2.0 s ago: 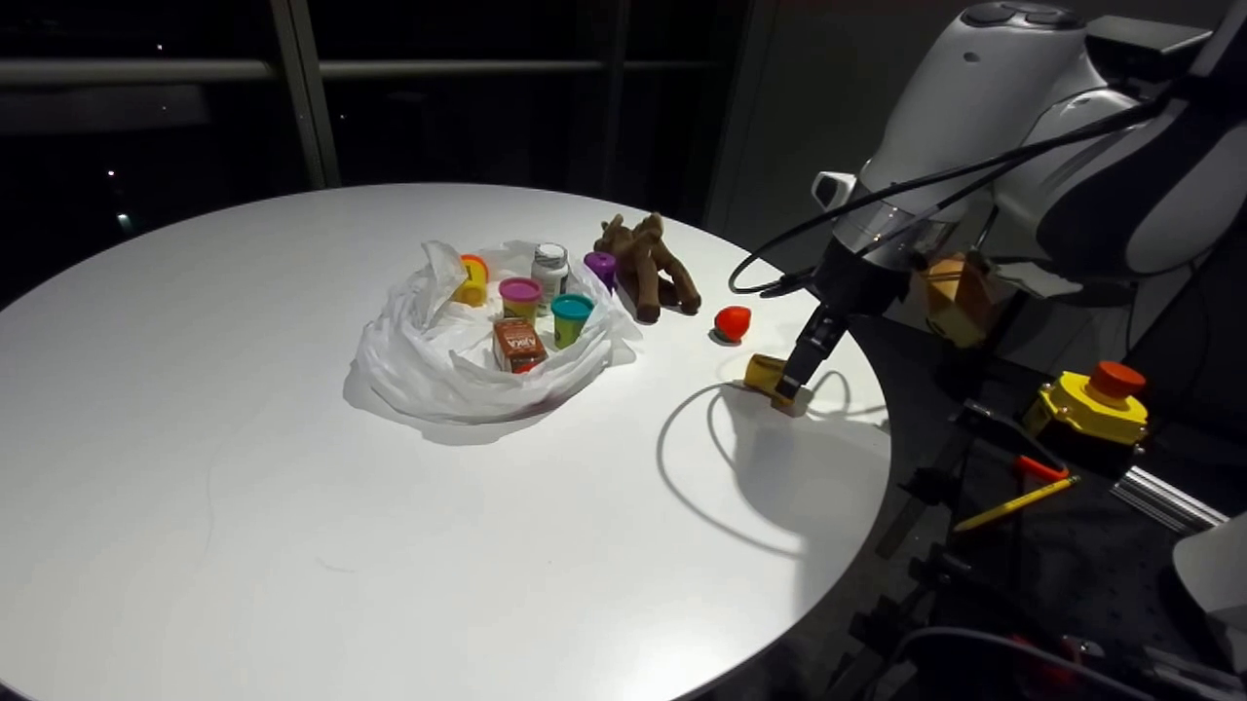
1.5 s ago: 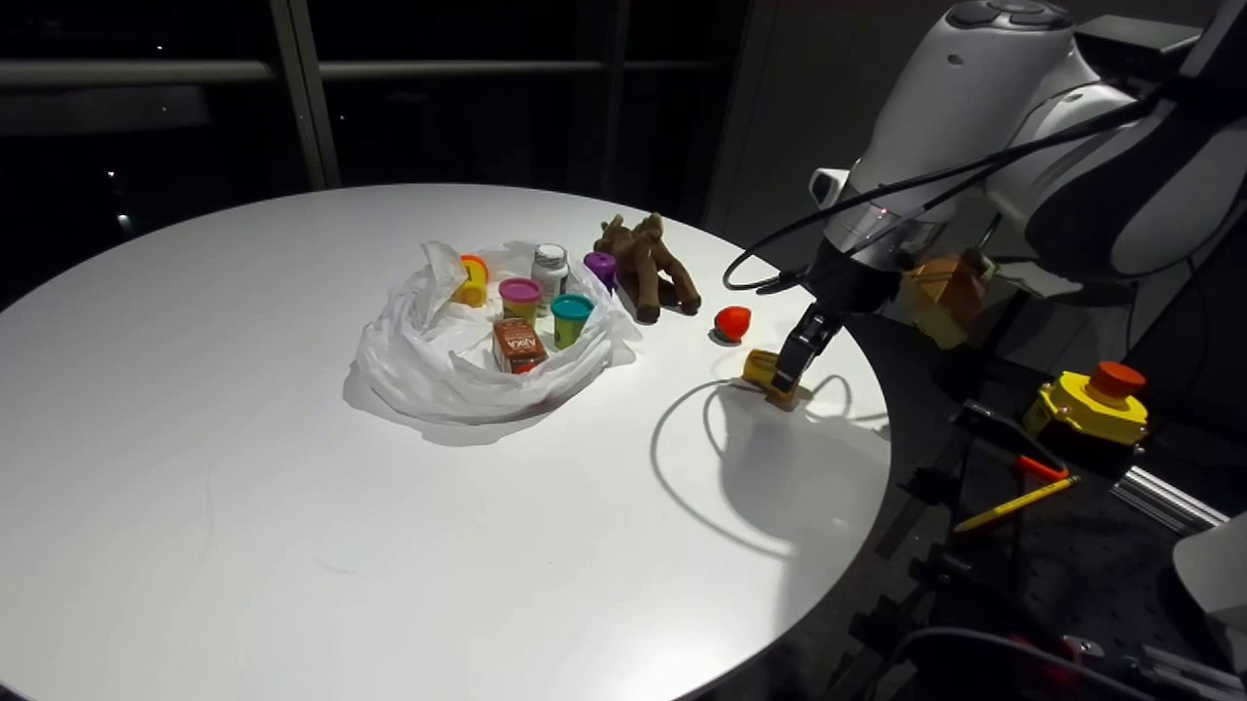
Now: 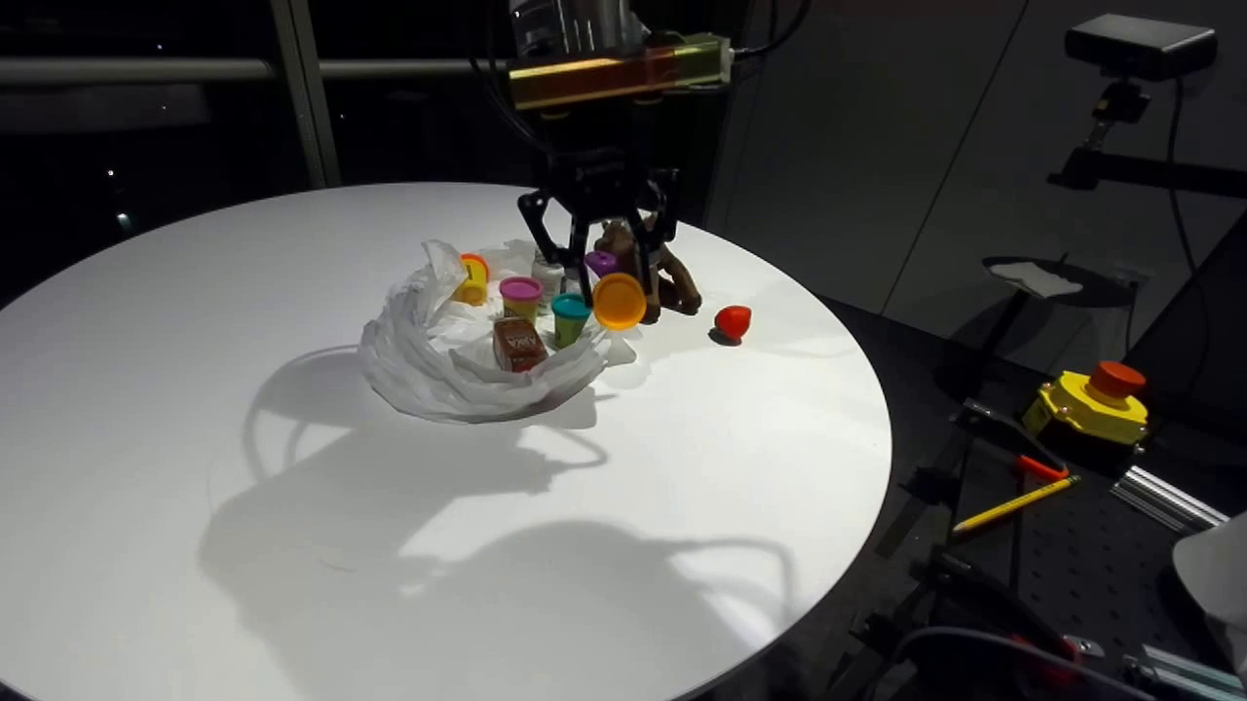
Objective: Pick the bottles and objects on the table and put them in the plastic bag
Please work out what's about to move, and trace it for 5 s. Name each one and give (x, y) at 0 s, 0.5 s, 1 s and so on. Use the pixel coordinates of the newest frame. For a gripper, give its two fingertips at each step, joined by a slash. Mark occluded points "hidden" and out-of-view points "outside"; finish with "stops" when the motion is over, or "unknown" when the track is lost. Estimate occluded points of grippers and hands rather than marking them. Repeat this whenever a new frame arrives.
yellow tub with orange lid: (618, 300) (594, 308) (571, 316) (555, 321) (555, 321) (546, 321) (530, 333) (515, 314) (504, 301) (509, 321) (509, 321)
white plastic bag: (491, 337) (491, 337) (491, 337) (491, 337) (491, 337) (489, 337) (477, 333) (469, 331) stops
small brown carton: (518, 347) (518, 347) (518, 347) (517, 346) (513, 345) (505, 345) (485, 343) (475, 342) stops
gripper: (643, 294)/(597, 304) (582, 326)/(532, 328) (566, 320)/(516, 319) (592, 325)/(546, 326) (584, 326)/(541, 325) (571, 324)/(529, 322) (556, 342)/(514, 338) (524, 324)/(482, 315) (530, 305)/(492, 293) (535, 278)/(477, 253) (520, 253)/(447, 222)

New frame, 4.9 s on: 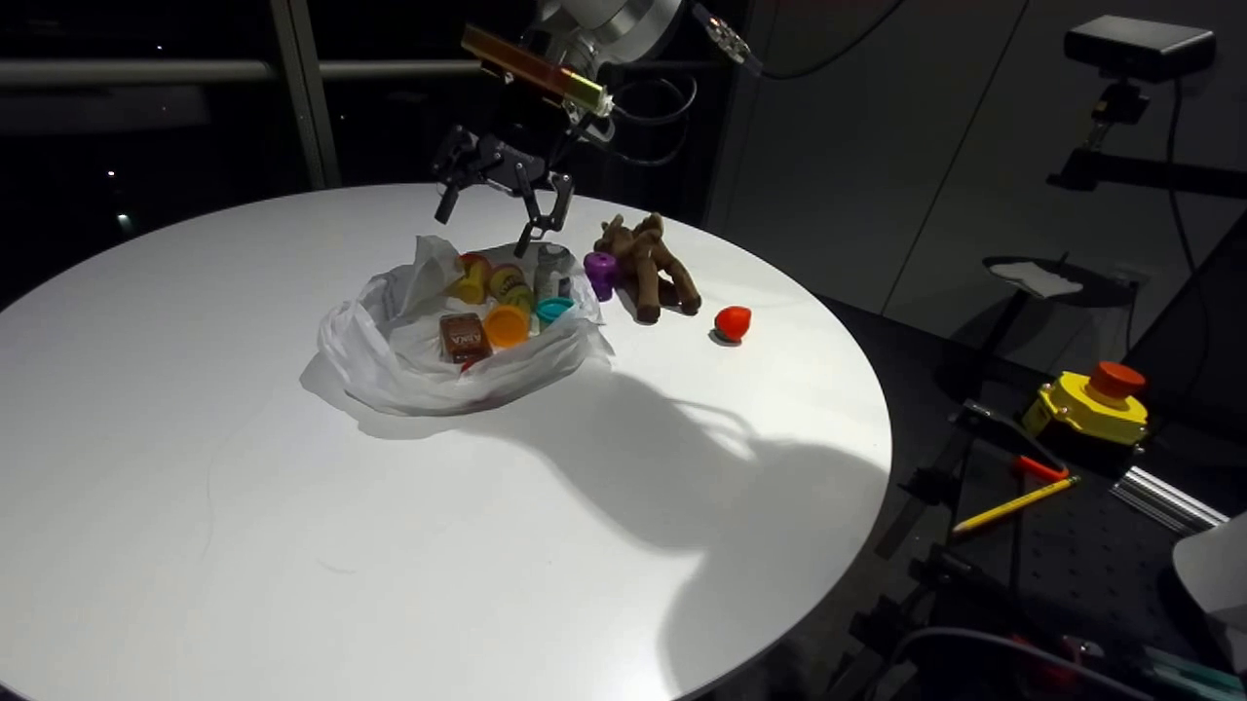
purple bottle: (600, 275) (600, 275) (600, 275) (600, 275) (600, 275) (600, 275) (600, 275) (600, 275) (601, 275) (589, 258) (525, 209)
gripper: (518, 257)/(447, 225) (586, 203)/(505, 187) (663, 194)/(592, 187) (674, 224)/(608, 205) (655, 239)/(594, 217) (640, 253)/(583, 231) (634, 255)/(578, 234) (634, 259)/(577, 240) (627, 269)/(579, 253) (613, 272)/(586, 263) (544, 184)/(512, 171)

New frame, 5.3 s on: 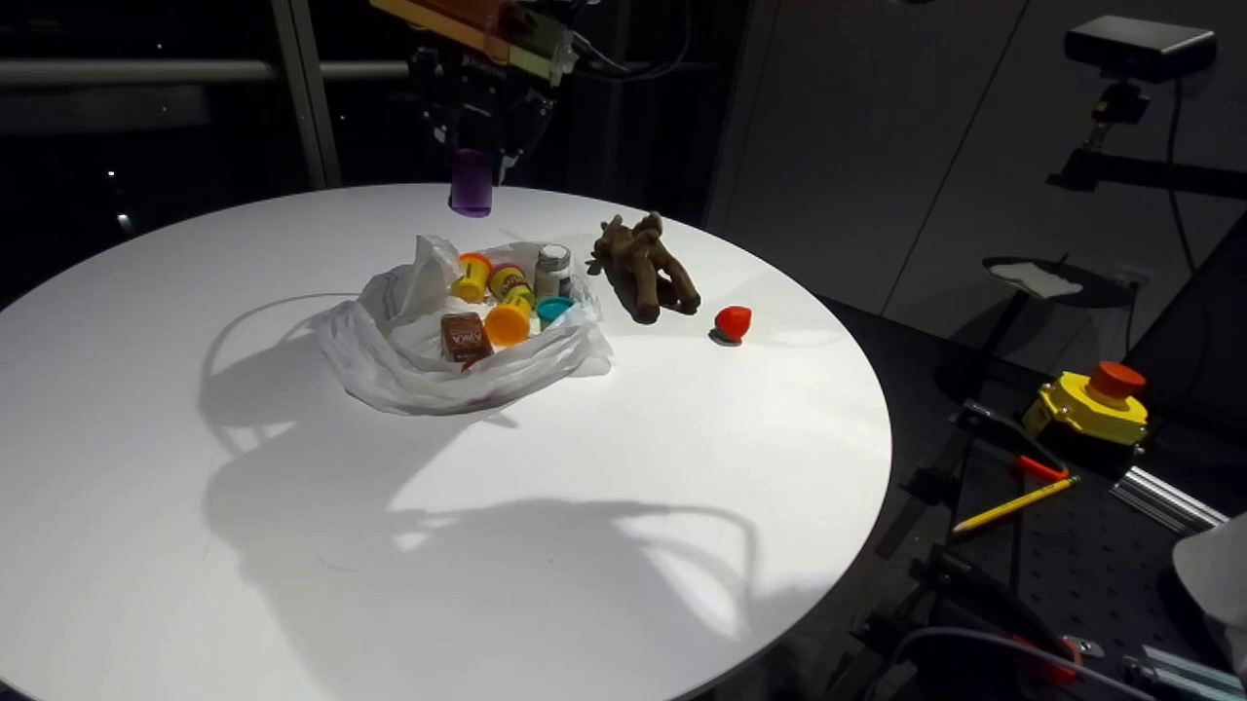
purple bottle: (471, 183) (488, 261) (493, 274) (485, 283) (482, 300) stops
gripper: (493, 179)/(455, 165) (506, 259)/(469, 251) (514, 265)/(478, 257) (502, 283)/(466, 275) (499, 278)/(429, 263) (554, 152)/(468, 132) (750, 162)/(673, 163) (798, 237)/(731, 236) (783, 306)/(721, 307) (769, 322)/(710, 321) (743, 326)/(715, 325)

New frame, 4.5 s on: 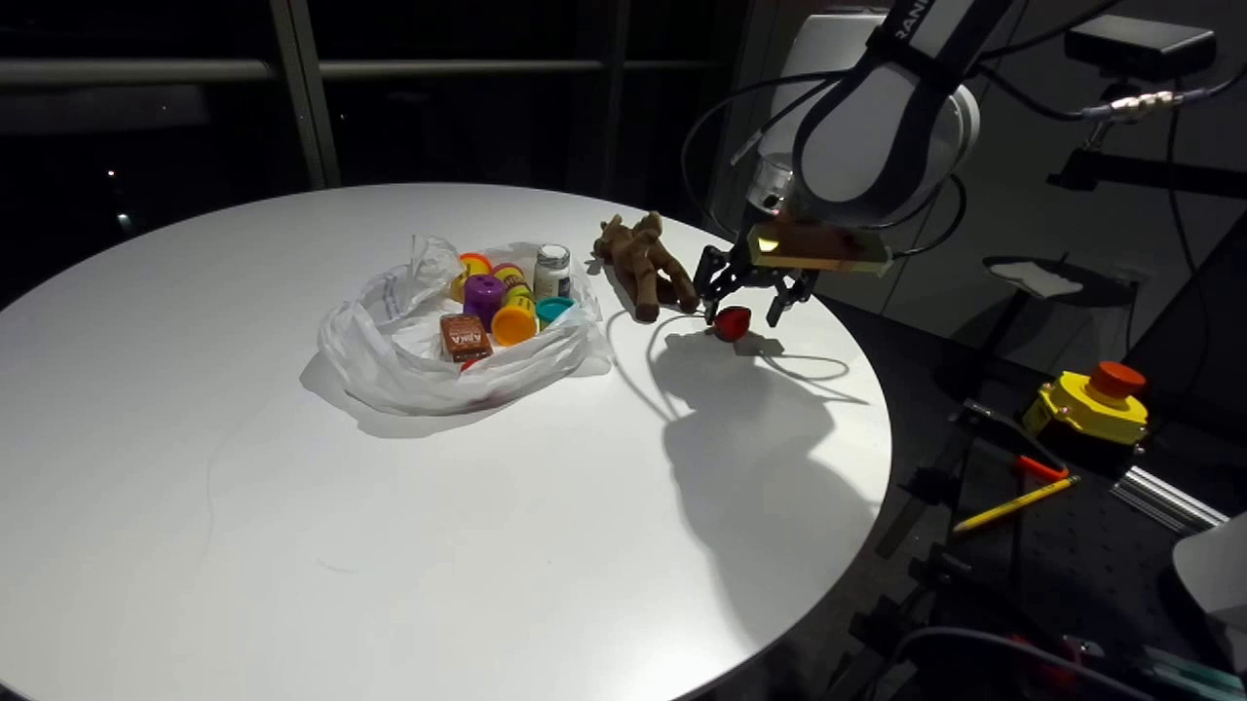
red toy strawberry: (733, 323) (733, 323) (651, 275) (490, 267) (425, 294) (417, 329) stops
brown plush moose: (645, 263) (645, 263) (645, 263) (645, 263) (645, 263) (645, 263) (645, 263) (645, 263) (645, 263) (645, 263) (573, 228)
gripper: (768, 323)/(709, 322) (742, 325)/(715, 324) (660, 281)/(629, 277) (500, 270)/(460, 260) (443, 295)/(398, 282) (456, 232)/(358, 205) (637, 137)/(562, 140) (712, 189)/(658, 207) (684, 231)/(634, 249) (666, 248)/(631, 259) (647, 214)/(641, 216)

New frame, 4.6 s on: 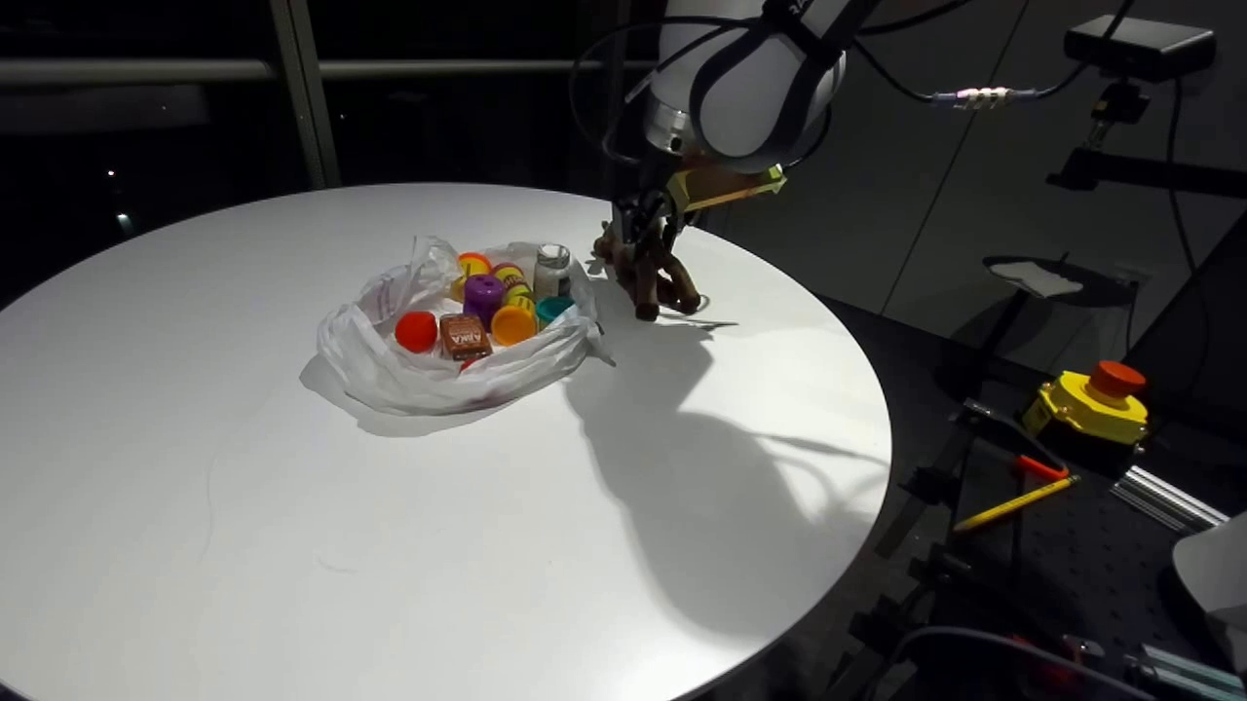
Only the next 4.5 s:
brown plush moose: (645, 263) (555, 219) (465, 175) (413, 180) (434, 257) (452, 263) (471, 269) (481, 273) stops
gripper: (662, 249)/(632, 259) (639, 191)/(634, 192) (515, 88)/(505, 84) (433, 154)/(420, 148) (446, 221)/(435, 217) (486, 240)/(477, 237) (530, 246)/(502, 240) (533, 238)/(466, 223) (607, 147)/(535, 132) (754, 49)/(676, 52)

